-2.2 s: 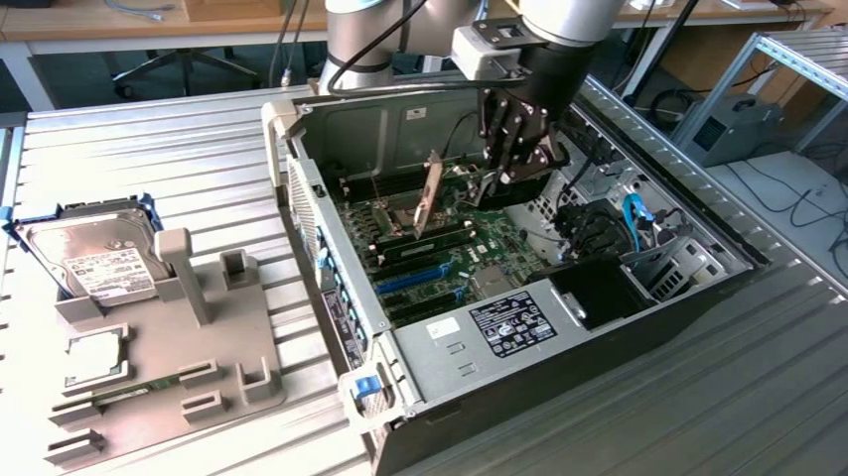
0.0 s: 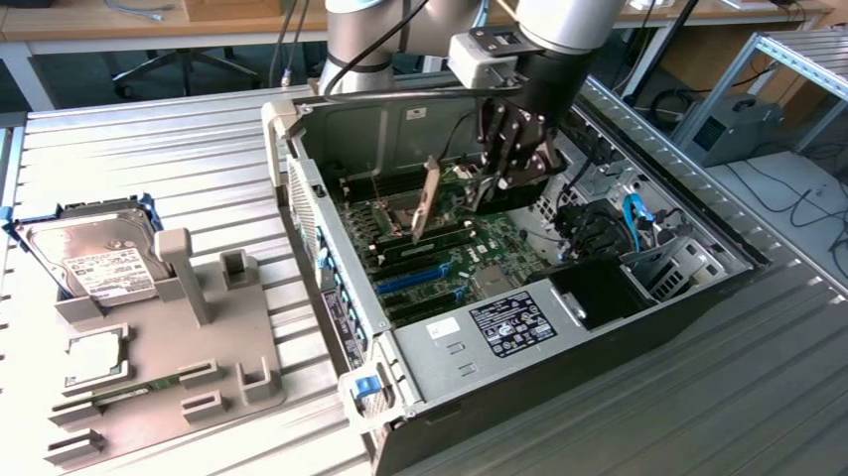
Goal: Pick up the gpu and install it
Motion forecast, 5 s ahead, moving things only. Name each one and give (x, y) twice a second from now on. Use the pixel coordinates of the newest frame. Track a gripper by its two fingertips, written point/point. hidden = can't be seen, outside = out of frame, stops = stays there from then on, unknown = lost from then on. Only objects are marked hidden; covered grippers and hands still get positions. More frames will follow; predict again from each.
graphics card with metal bracket: (481, 196) (480, 197) (478, 199) (477, 201) (476, 202) (474, 203) (473, 205) (472, 206) (469, 208) (463, 212) (456, 217)
gripper: (488, 186)/(495, 197) (486, 187)/(493, 198) (484, 189)/(491, 200) (483, 190)/(490, 201) (482, 191)/(489, 202) (481, 192)/(488, 203) (480, 194)/(487, 204) (479, 194)/(486, 205) (475, 197)/(482, 208) (471, 201)/(478, 212) (460, 206)/(467, 217)

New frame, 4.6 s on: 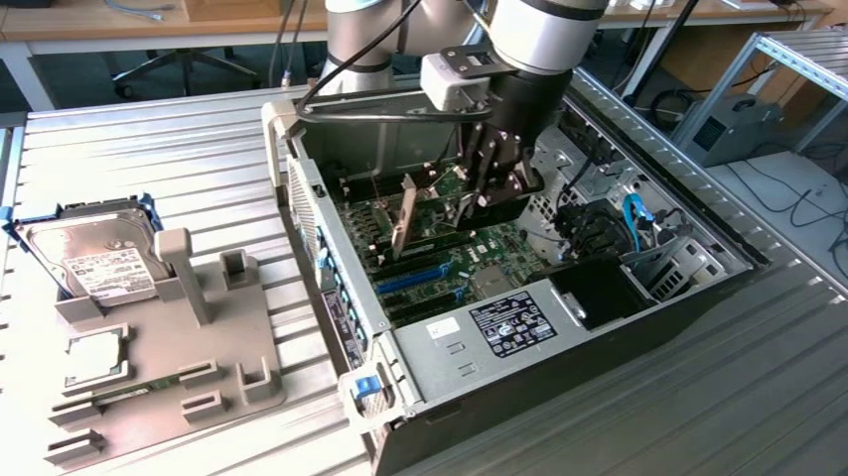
graphics card with metal bracket: (462, 213) (454, 218) (450, 221) (449, 222) (449, 222) (449, 223) (448, 224) stops
gripper: (470, 201)/(477, 212) (457, 207)/(463, 218) (455, 212)/(461, 223) (454, 213)/(461, 224) stops

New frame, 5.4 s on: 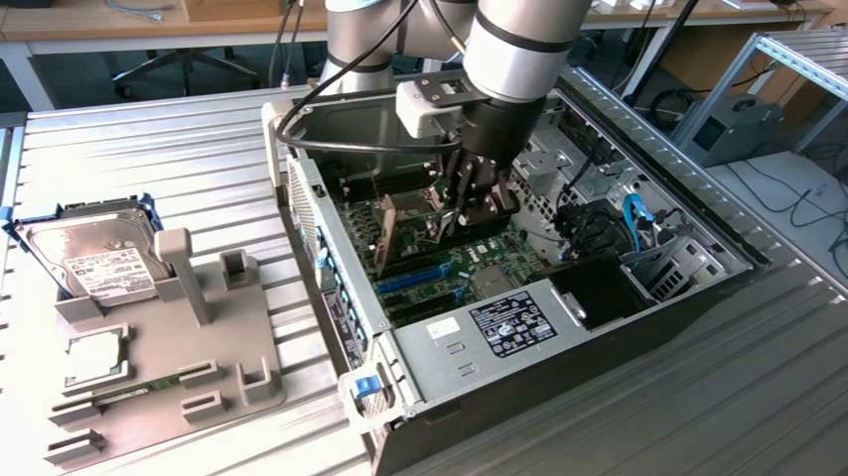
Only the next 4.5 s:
graphics card with metal bracket: (444, 230) (442, 232) (440, 235) (438, 237) (435, 240) (433, 243) (430, 245) (427, 249) (420, 251) (415, 254)
gripper: (450, 219)/(457, 230) (449, 222)/(455, 234) (446, 226)/(452, 237) (444, 228)/(451, 239) (442, 230)/(448, 241) (440, 234)/(446, 245) (438, 236)/(444, 247) (435, 240)/(441, 251) (429, 242)/(435, 253) (423, 244)/(429, 255)

